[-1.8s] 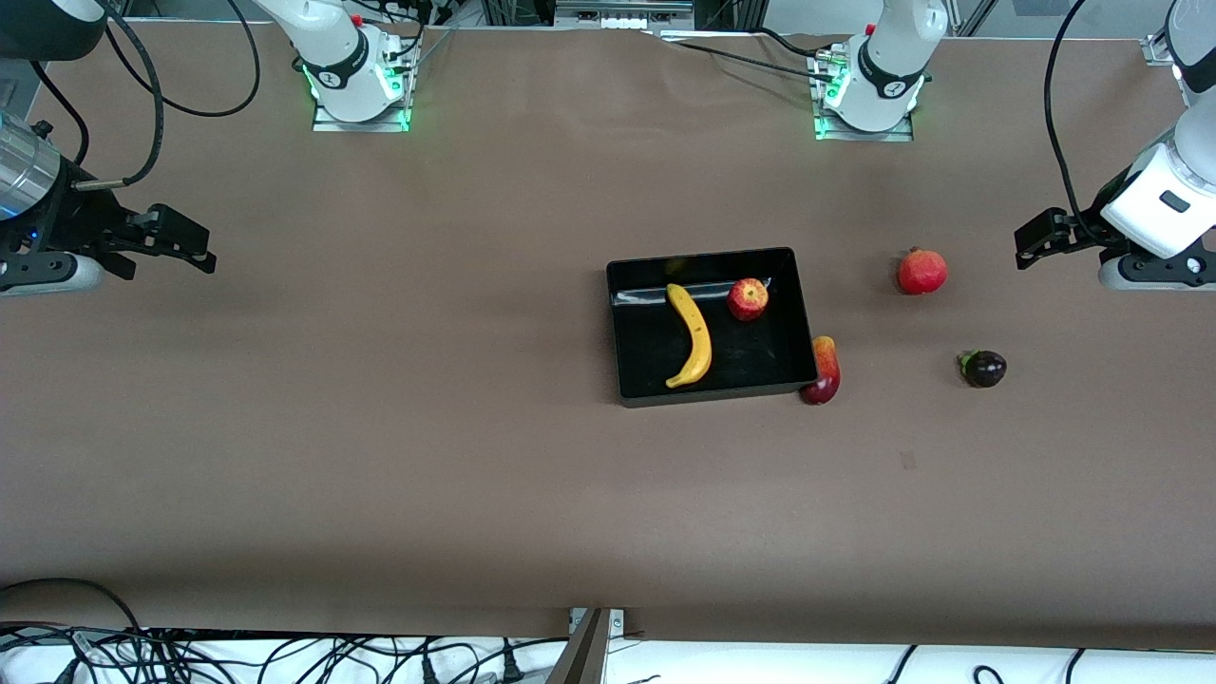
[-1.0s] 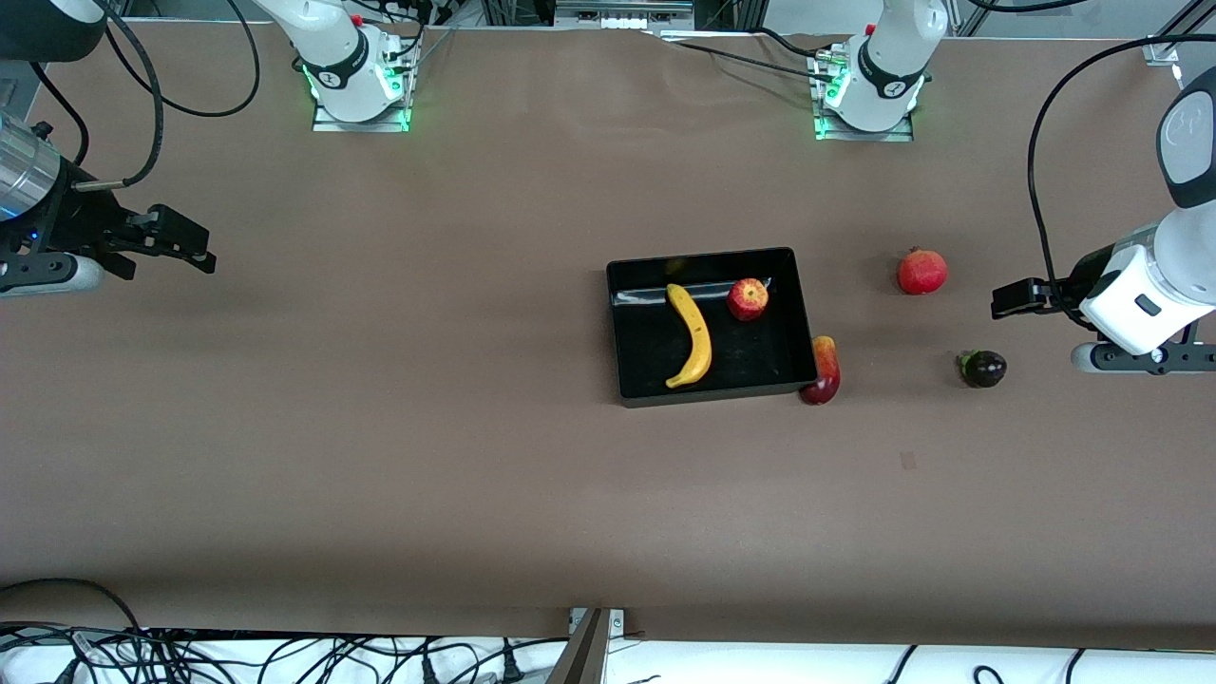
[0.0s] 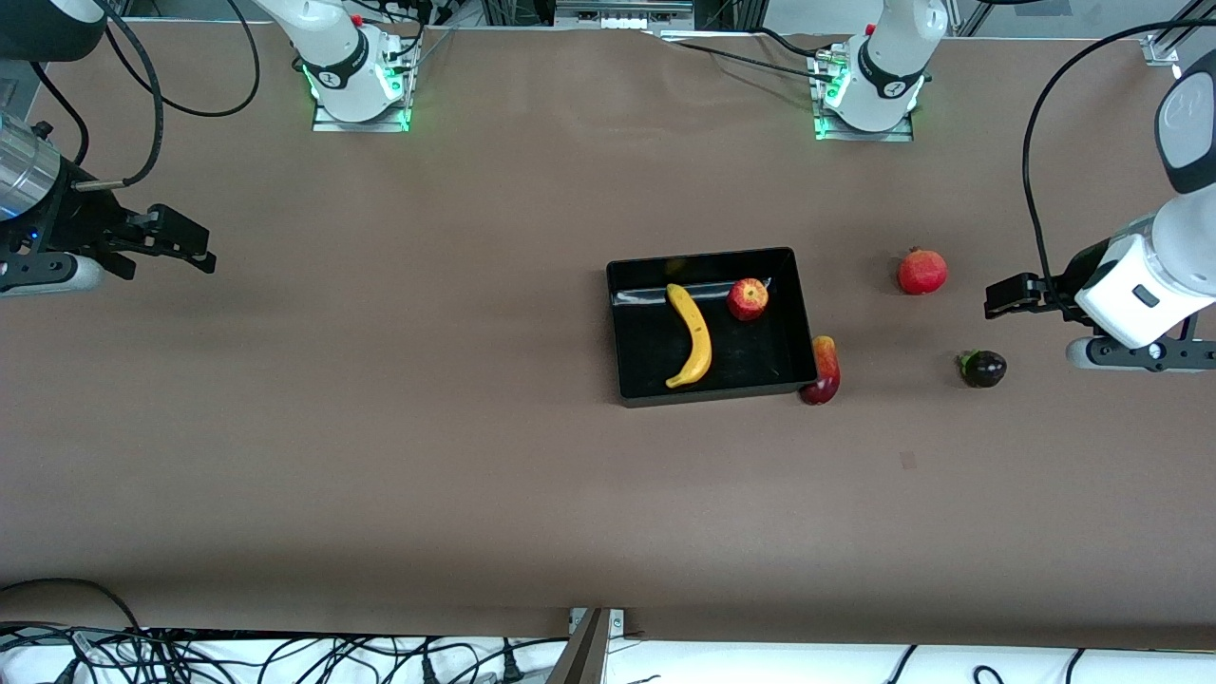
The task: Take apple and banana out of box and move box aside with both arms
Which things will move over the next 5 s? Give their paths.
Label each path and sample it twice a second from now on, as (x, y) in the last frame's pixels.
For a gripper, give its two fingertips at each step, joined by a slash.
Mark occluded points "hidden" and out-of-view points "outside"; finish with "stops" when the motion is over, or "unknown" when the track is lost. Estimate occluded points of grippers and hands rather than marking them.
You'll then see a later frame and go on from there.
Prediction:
small red-yellow apple: (749, 298) (749, 298) (749, 298) (749, 298) hidden hidden hidden hidden hidden (857, 291) (857, 291)
robot's left gripper: (989, 312)/(1061, 314) (945, 252)/(1013, 259) (800, 271)/(860, 270) (733, 287)/(785, 283) (722, 303)/(771, 300) (733, 301)/(771, 298) (827, 279)/(873, 281) (851, 290)/(890, 297) (837, 289)/(886, 298) (803, 280)/(861, 291) (681, 311)/(733, 320)

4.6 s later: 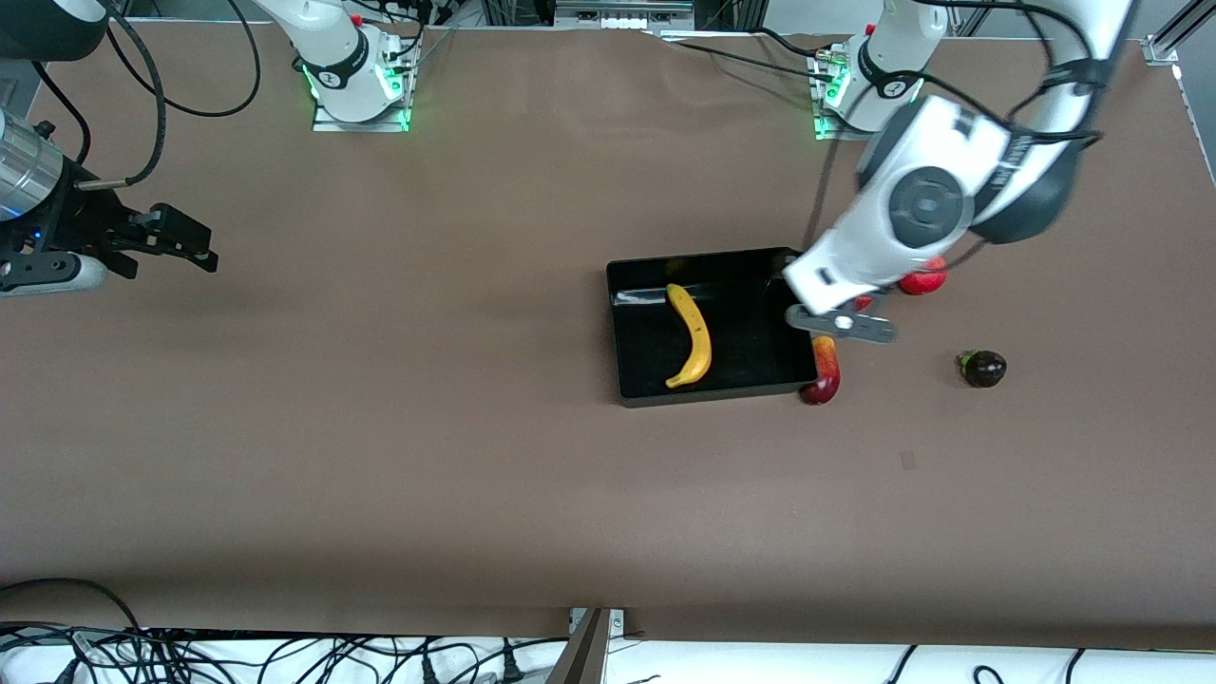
yellow banana: (693, 336) (688, 336) (683, 336) (692, 331) (768, 325) (874, 349) (908, 371) stops
robot's left gripper: (789, 280)/(848, 291) (679, 315)/(729, 324) (668, 326)/(708, 335) (685, 329)/(702, 332) (761, 311)/(782, 312) (905, 346)/(926, 345) (905, 375)/(924, 377) (905, 378)/(952, 385) (951, 328)/(1028, 335) (995, 305)/(1071, 313) (1001, 298)/(1078, 303)
robot's right gripper: (137, 270)/(211, 265) (137, 270)/(211, 265) (138, 270)/(211, 264) (138, 270)/(211, 264) (138, 270)/(211, 264) (138, 270)/(211, 264) (138, 270)/(212, 264) (140, 270)/(213, 264) (140, 270)/(213, 264) (150, 273)/(223, 265) (213, 264)/(283, 251)

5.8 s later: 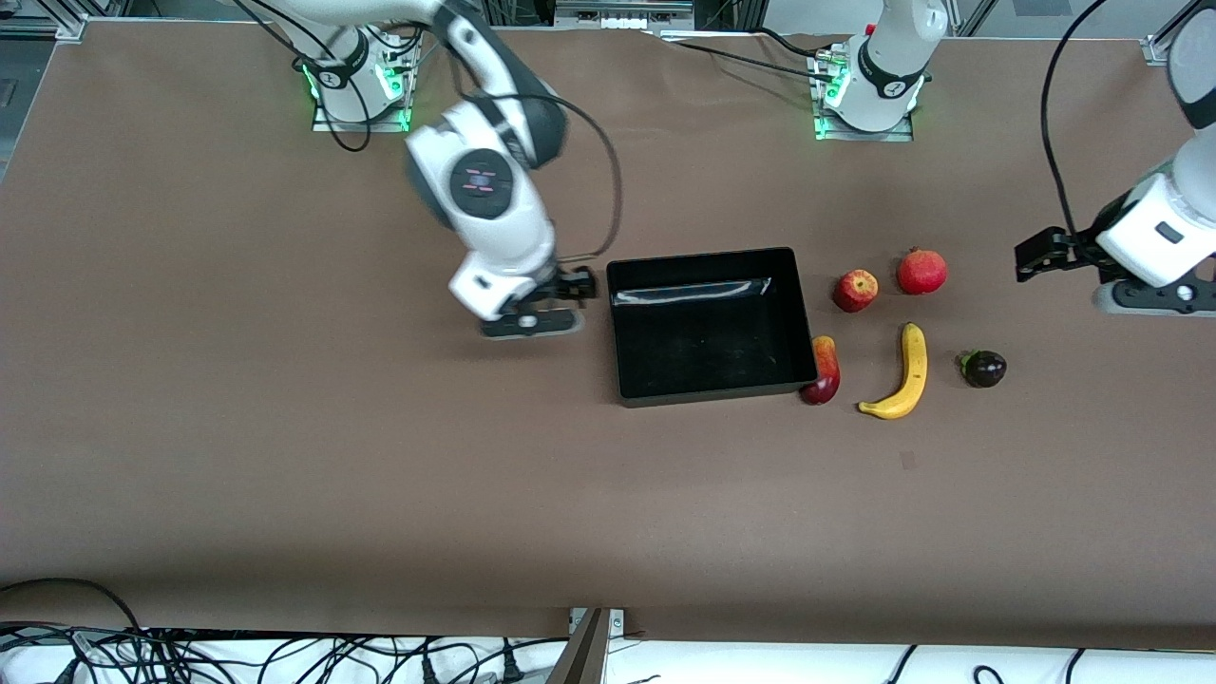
black rectangular box: (711, 327) (711, 327) (708, 327) (635, 352) (490, 388) (358, 390) (313, 378) (313, 372) stops
robot's right gripper: (522, 308)/(578, 303) (586, 316)/(636, 309) (603, 319)/(621, 316) (550, 339)/(552, 339) (369, 387)/(370, 387) (257, 382)/(258, 382) (217, 364)/(219, 364) (226, 356)/(234, 355) (187, 366)/(234, 359) (202, 346)/(263, 338) (161, 287)/(230, 276)

